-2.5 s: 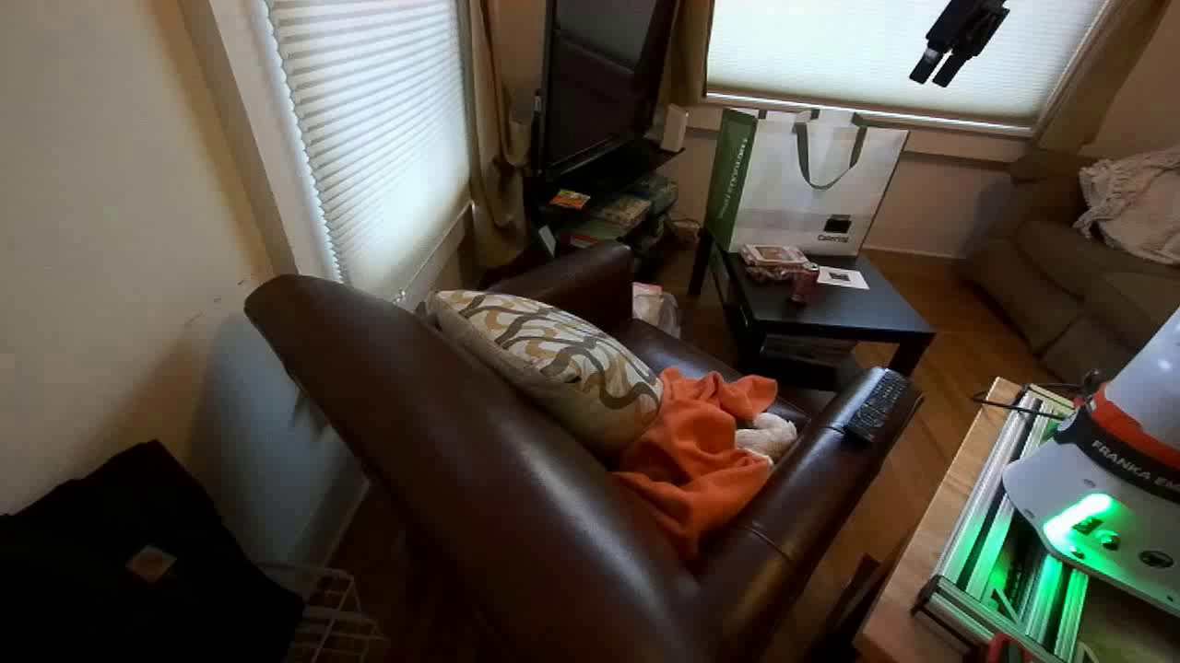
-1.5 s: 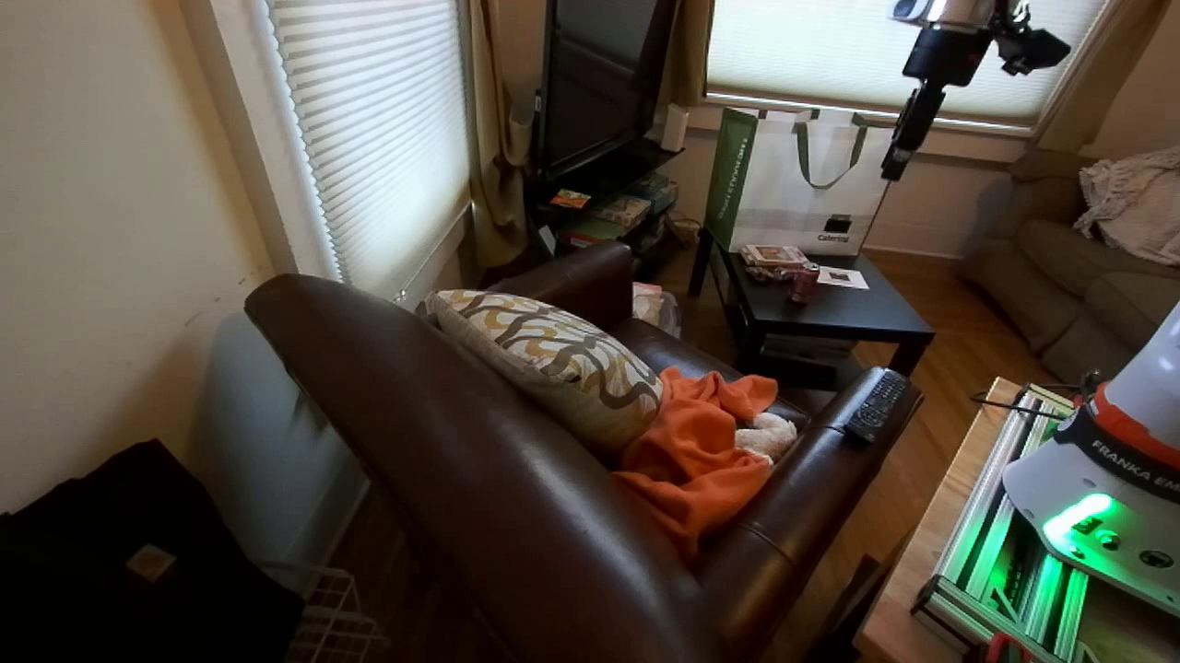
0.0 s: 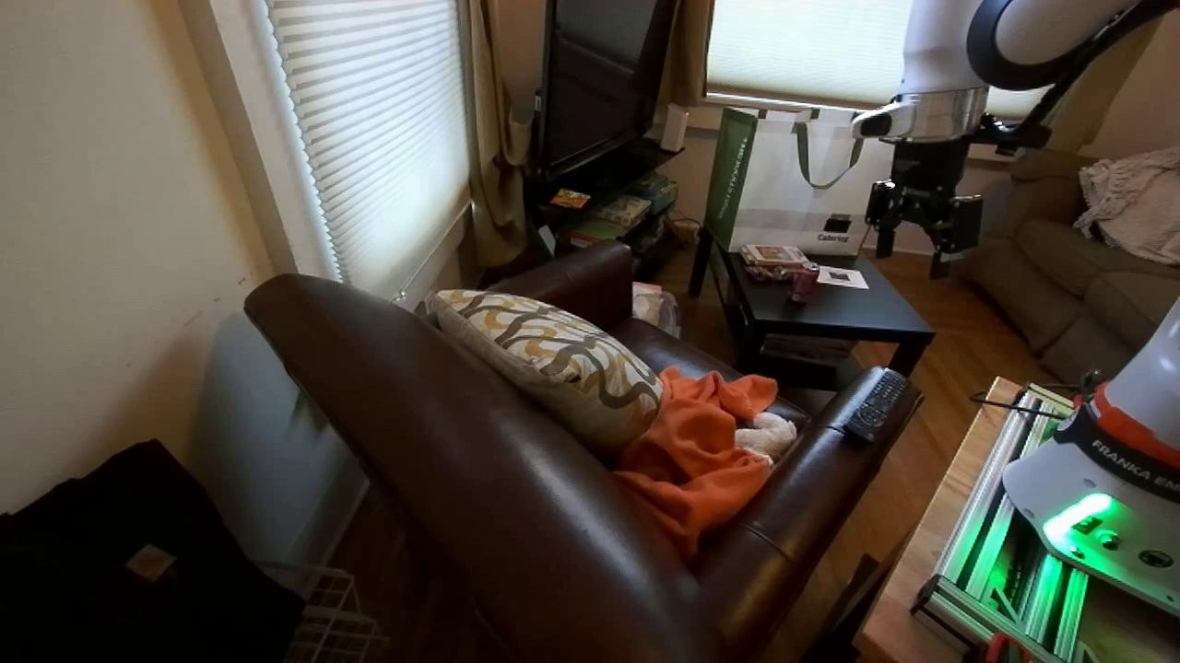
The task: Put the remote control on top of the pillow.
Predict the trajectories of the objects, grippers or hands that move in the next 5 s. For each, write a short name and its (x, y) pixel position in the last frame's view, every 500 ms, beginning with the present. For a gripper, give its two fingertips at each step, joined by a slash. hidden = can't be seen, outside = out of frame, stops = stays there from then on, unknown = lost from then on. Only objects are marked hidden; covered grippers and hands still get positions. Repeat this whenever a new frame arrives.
black remote control: (878, 405) (878, 405) (878, 405) (878, 405) (878, 405) (878, 405) (877, 405) (873, 404) (866, 395) (869, 370) (864, 338)
gripper: (884, 258)/(935, 277) (884, 277)/(938, 294) (894, 319)/(945, 335) (881, 319)/(930, 336) (851, 350)/(895, 375) (862, 374)/(908, 400) (863, 386)/(912, 411) (857, 381)/(902, 404) (861, 386)/(888, 400) (866, 359)/(891, 374) (862, 337)/(882, 353)

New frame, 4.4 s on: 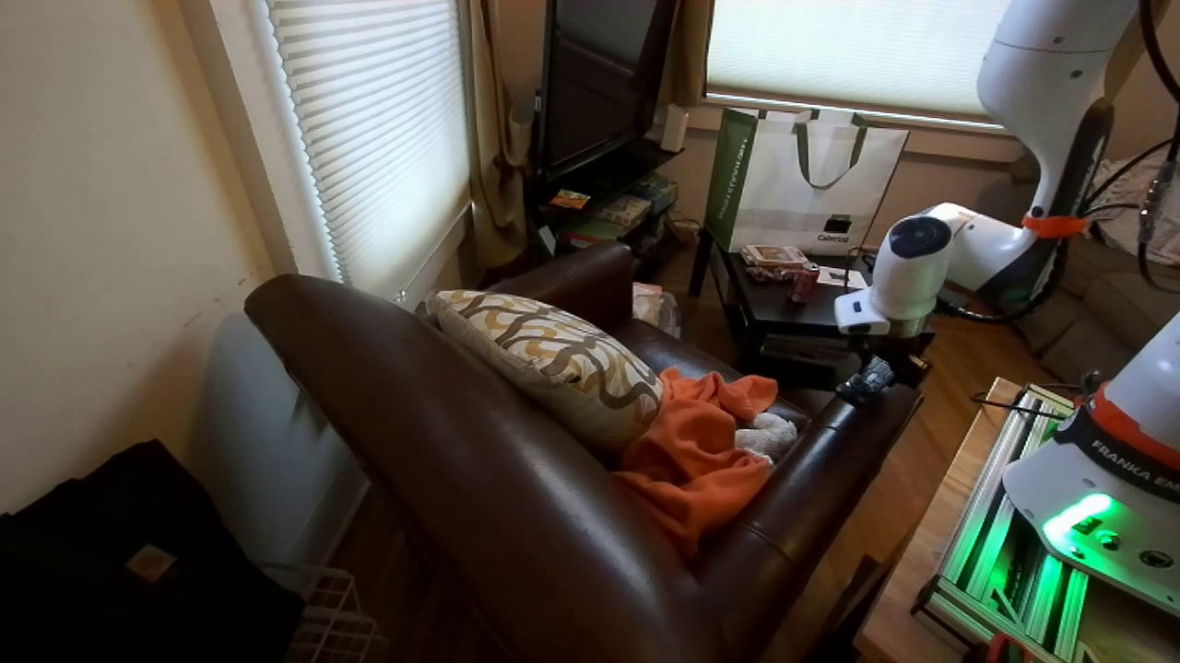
black remote control: (868, 378) (870, 341) (842, 325) (829, 311) (742, 250) (672, 201) (645, 204) (598, 225) (550, 251) (506, 295) (487, 328)
gripper: (864, 369)/(890, 384) (869, 339)/(891, 355) (842, 325)/(862, 340) (832, 317)/(851, 332) (747, 255)/(767, 270) (661, 187)/(684, 203) (648, 194)/(672, 210) (593, 227)/(617, 238) (538, 244)/(565, 248) (481, 284)/(510, 281) (469, 300)/(514, 290)

